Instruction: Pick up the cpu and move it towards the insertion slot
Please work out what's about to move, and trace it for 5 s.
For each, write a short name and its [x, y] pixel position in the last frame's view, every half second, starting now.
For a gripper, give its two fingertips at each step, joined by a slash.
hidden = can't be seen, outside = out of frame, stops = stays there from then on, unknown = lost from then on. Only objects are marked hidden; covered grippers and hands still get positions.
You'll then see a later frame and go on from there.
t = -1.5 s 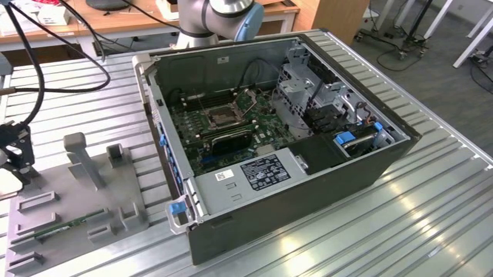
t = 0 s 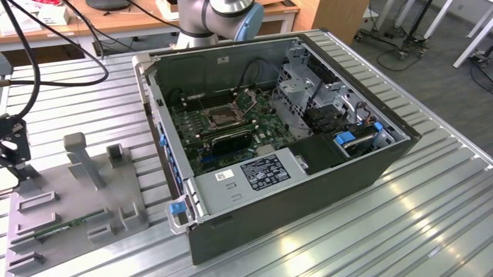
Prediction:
gripper: [71, 213]/[39, 225] [71, 213]/[39, 224] [70, 212]/[37, 223] [67, 208]/[34, 220] [64, 205]/[30, 216] [62, 201]/[27, 213] [60, 198]/[24, 210] [58, 196]/[22, 208] [56, 194]/[20, 206] stops

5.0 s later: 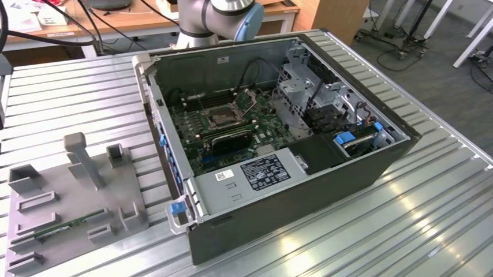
gripper: [55, 193]/[18, 204] [53, 190]/[16, 202] [51, 188]/[13, 199] [50, 186]/[11, 197] [50, 185]/[11, 197] [50, 185]/[12, 197] [51, 185]/[13, 197] [53, 185]/[15, 196] [55, 184]/[17, 196] [57, 183]/[19, 195] [59, 183]/[21, 194]

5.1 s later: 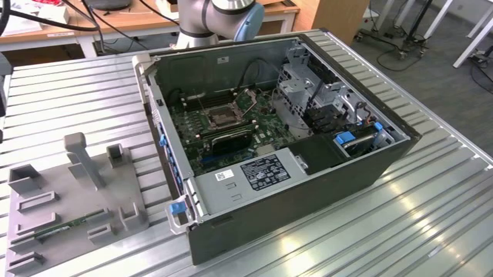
gripper: [59, 183]/[22, 194] [61, 182]/[24, 194] [63, 182]/[26, 193] [66, 181]/[29, 192] [68, 180]/[31, 192] [70, 180]/[33, 191] [72, 179]/[36, 190] stops

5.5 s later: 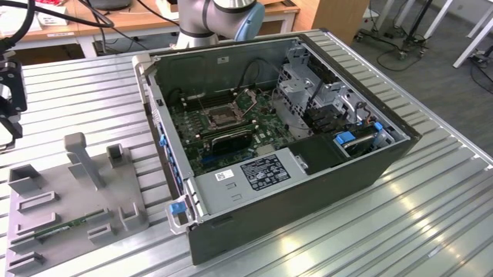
square silver CPU: [0, 139] [0, 138] [0, 138] [0, 137] [1, 137] [2, 136] [4, 136] [5, 135] [6, 135] stops
gripper: [75, 177]/[39, 188] [77, 177]/[42, 188] [79, 176]/[44, 187] [81, 176]/[46, 186] [83, 175]/[48, 186] [84, 175]/[49, 186] [85, 175]/[50, 185] [86, 174]/[51, 185] [87, 174]/[52, 185] stops

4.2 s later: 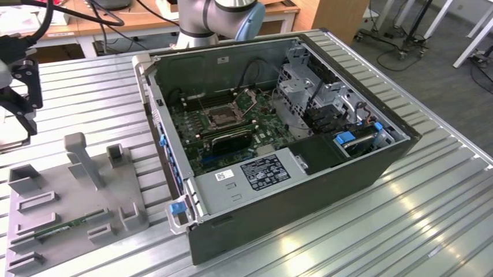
square silver CPU: [7, 135] [9, 134] [10, 134] [12, 133] [13, 133] [14, 133] [15, 132] [14, 132] [14, 131] [15, 131] [18, 130]
gripper: [88, 174]/[53, 184] [89, 173]/[54, 184] [90, 173]/[56, 184] [92, 173]/[57, 183] [94, 172]/[60, 182] stops

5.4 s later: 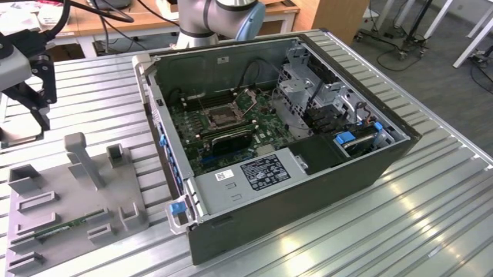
square silver CPU: [21, 130] [25, 129] [29, 128] [34, 127] [41, 126] [47, 124] [54, 123] [61, 121] [68, 120] [74, 119] [81, 118]
gripper: [99, 169]/[65, 179] [102, 168]/[69, 178] [105, 167]/[72, 177] [109, 166]/[76, 176] [114, 165]/[81, 175] [119, 163]/[87, 173] [125, 162]/[93, 171] [130, 160]/[99, 170] [136, 159]/[105, 168] [141, 157]/[111, 166] [146, 156]/[117, 165]

